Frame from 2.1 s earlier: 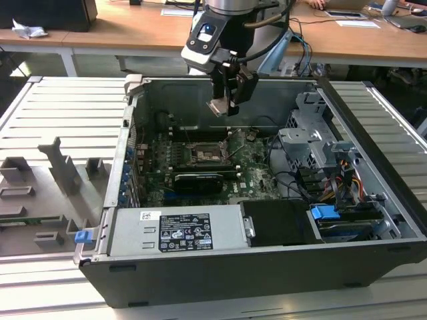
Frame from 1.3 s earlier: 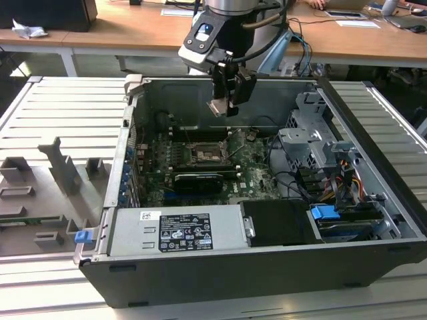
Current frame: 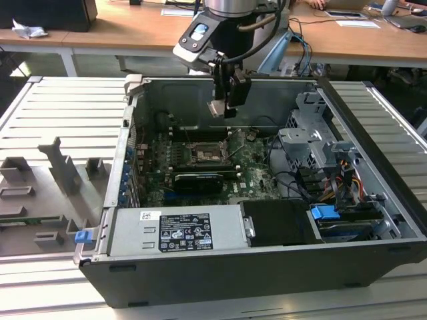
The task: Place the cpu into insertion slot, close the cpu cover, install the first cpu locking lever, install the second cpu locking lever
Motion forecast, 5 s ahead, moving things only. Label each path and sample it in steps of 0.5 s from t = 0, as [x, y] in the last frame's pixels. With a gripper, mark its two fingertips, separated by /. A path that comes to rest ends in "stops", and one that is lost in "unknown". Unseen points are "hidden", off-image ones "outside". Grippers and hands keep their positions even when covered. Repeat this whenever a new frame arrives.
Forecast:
silver cpu chip: [220, 108] [220, 109] [220, 110] [220, 111] [219, 113] [219, 116] [218, 118] [217, 121] [216, 123] [214, 126] [213, 128]
gripper: [228, 117]/[221, 103] [226, 119]/[221, 104] [226, 120]/[221, 105] [226, 121]/[221, 106] [225, 123]/[221, 108] [225, 126]/[220, 111] [223, 130]/[219, 115] [223, 131]/[219, 116] [223, 131]/[219, 117] [222, 133]/[218, 118] [219, 136]/[215, 121]

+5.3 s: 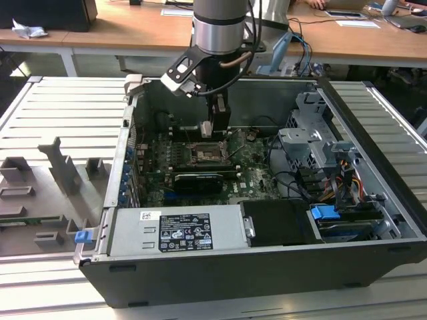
silver cpu chip: [212, 129] [212, 131] [211, 134] [211, 136] [210, 139] [210, 142] [209, 145] [208, 147] [208, 149] stops
gripper: [217, 138]/[214, 124] [216, 141]/[213, 127] [215, 143]/[212, 128] [215, 146]/[212, 131] [214, 149]/[211, 135] [214, 151]/[211, 137] [213, 154]/[210, 140] [212, 156]/[209, 142] [211, 157]/[209, 143] stops

